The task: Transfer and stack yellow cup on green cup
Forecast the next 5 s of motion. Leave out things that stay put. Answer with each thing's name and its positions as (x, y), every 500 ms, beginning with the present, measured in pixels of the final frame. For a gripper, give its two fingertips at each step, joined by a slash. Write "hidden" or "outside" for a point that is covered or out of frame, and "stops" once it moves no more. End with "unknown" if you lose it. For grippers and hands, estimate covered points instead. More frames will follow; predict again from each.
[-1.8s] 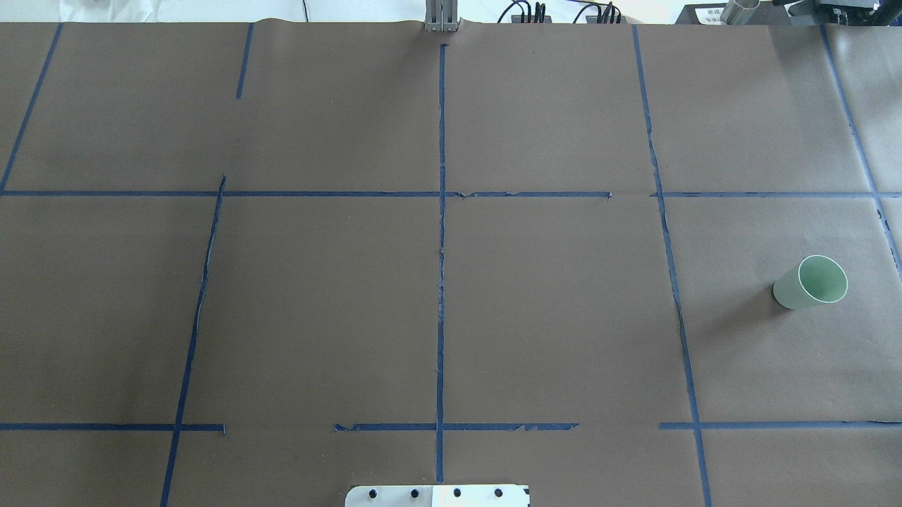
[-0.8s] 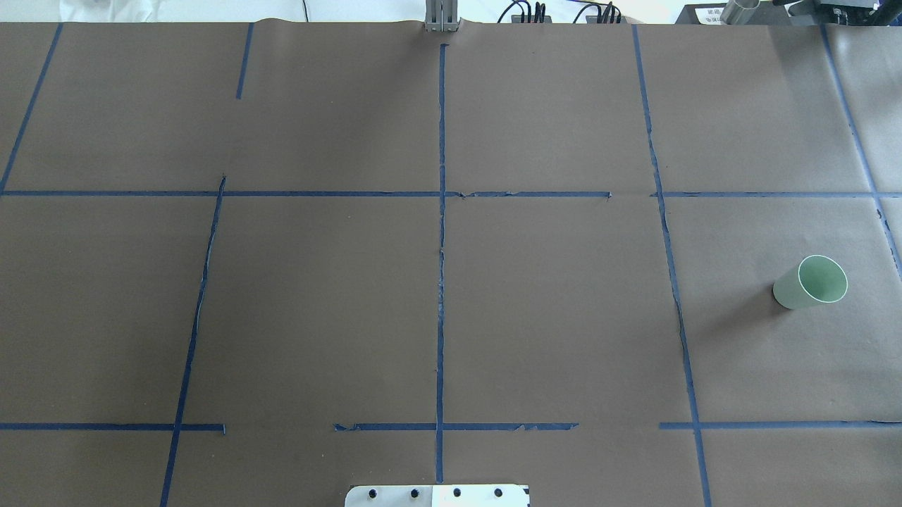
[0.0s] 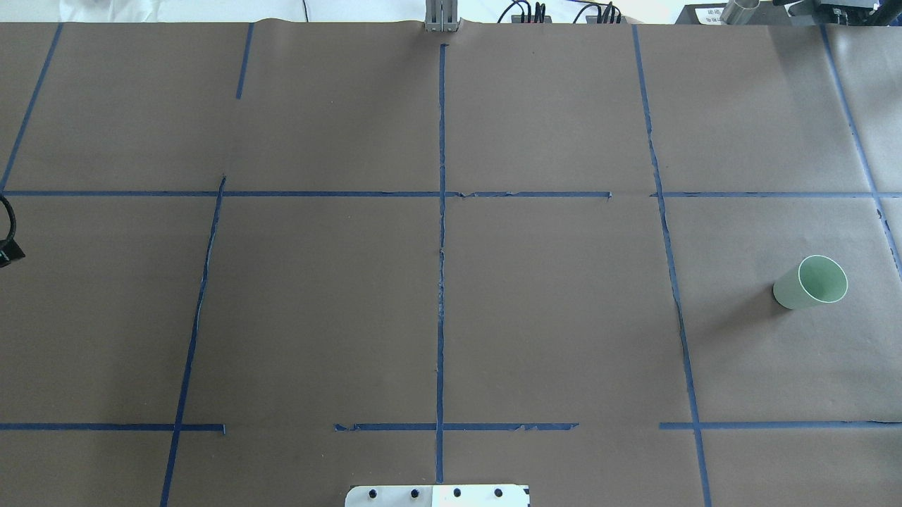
robot's left gripper: outside/(1, 259) outside outside outside outside outside outside outside outside outside outside

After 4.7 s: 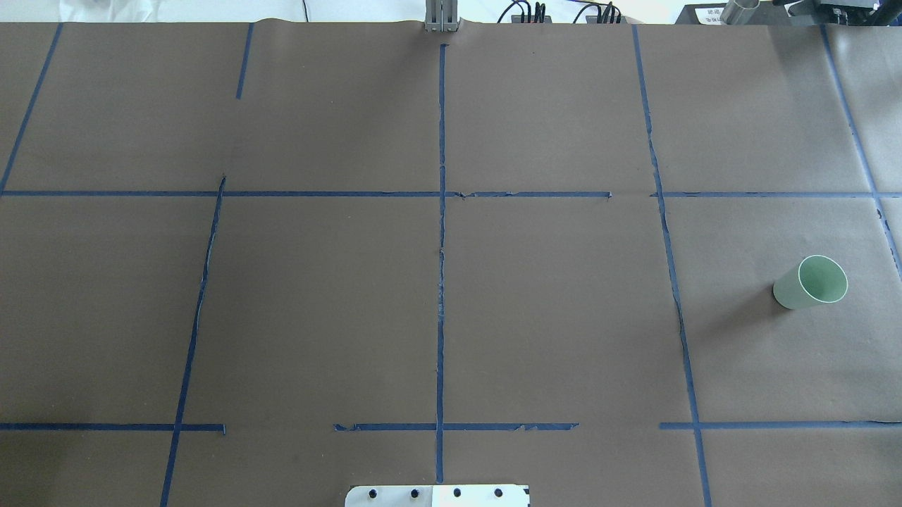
yellow cup: hidden hidden hidden hidden hidden (80, 13) (232, 9) (334, 25) (406, 53) (439, 92) (448, 109)
robot's left gripper: outside outside outside outside outside outside outside (320, 28)/(367, 32) (388, 62)/(433, 60) (419, 97)/(462, 95) (434, 121)/(476, 120)
robot's right gripper: outside outside outside outside outside outside outside outside (799, 142)/(853, 144) (660, 95)/(725, 103) (533, 38)/(601, 48)

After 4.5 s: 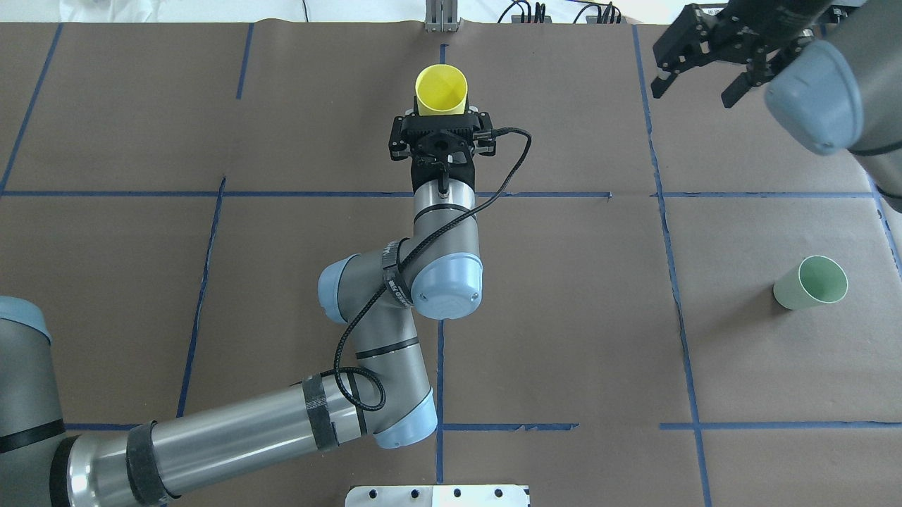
yellow cup: (441, 94) (448, 110) (455, 125) (455, 125) (455, 125) (455, 125) (454, 124) (452, 124) (451, 124) (439, 106) (431, 43)
robot's left gripper: (421, 99)/(463, 97) (434, 122)/(476, 120) (434, 125)/(476, 124) (434, 125)/(476, 124) (434, 125)/(476, 124) (433, 126)/(475, 125) (433, 124)/(475, 123) (432, 124)/(475, 123) (430, 125)/(475, 124) (420, 130)/(478, 130) (413, 135)/(471, 135)
robot's right gripper: (652, 91)/(717, 100) (526, 37)/(594, 46) (460, 68)/(526, 70) (456, 100)/(520, 97) (458, 119)/(516, 116) (458, 126)/(507, 123) (465, 128)/(498, 126) (473, 130)/(492, 129) (479, 127)/(481, 127) (472, 113)/(474, 113) (450, 24)/(452, 25)

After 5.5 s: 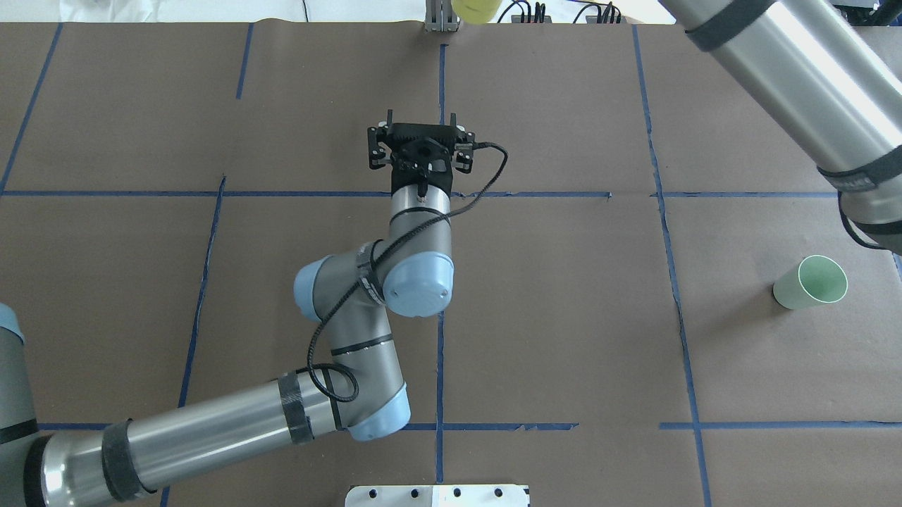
yellow cup: (476, 3) (605, 25) (697, 96) (788, 166) (852, 222) (853, 242) (854, 263) (847, 272) (834, 275) (822, 277) (822, 277)
robot's left gripper: (391, 111)/(449, 114) (330, 55)/(387, 65) (256, 41)/(311, 57) (196, 65)/(245, 85) (164, 104)/(211, 122) (159, 111)/(208, 124) (160, 110)/(209, 123) (160, 110)/(209, 122) (158, 110)/(207, 123) (91, 108)/(137, 125) outside
robot's right gripper: outside (637, 18)/(639, 18) (752, 75)/(754, 75) (842, 155)/(843, 155) (886, 218)/(888, 218) (883, 237)/(885, 237) (877, 260)/(879, 260) (875, 270)/(883, 268) (872, 265)/outside outside outside

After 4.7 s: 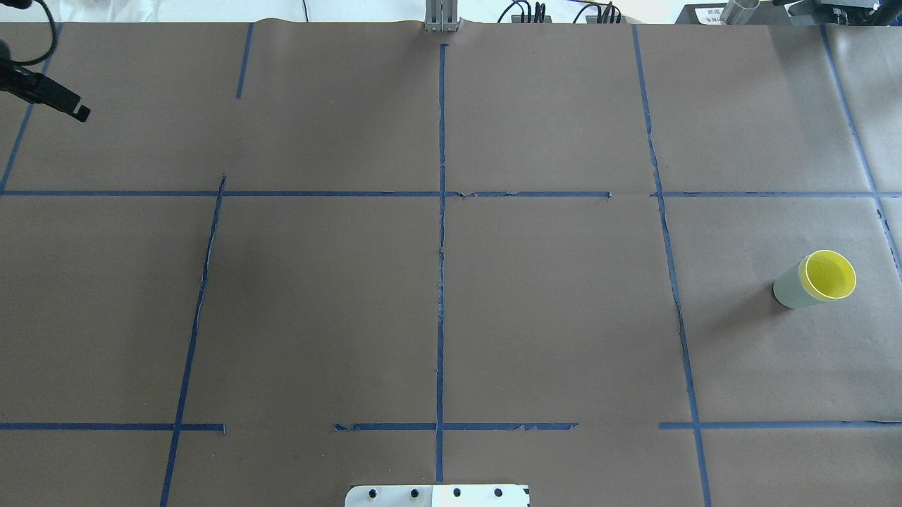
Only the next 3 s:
robot's left gripper: (28, 98)/(76, 115) outside outside outside stops

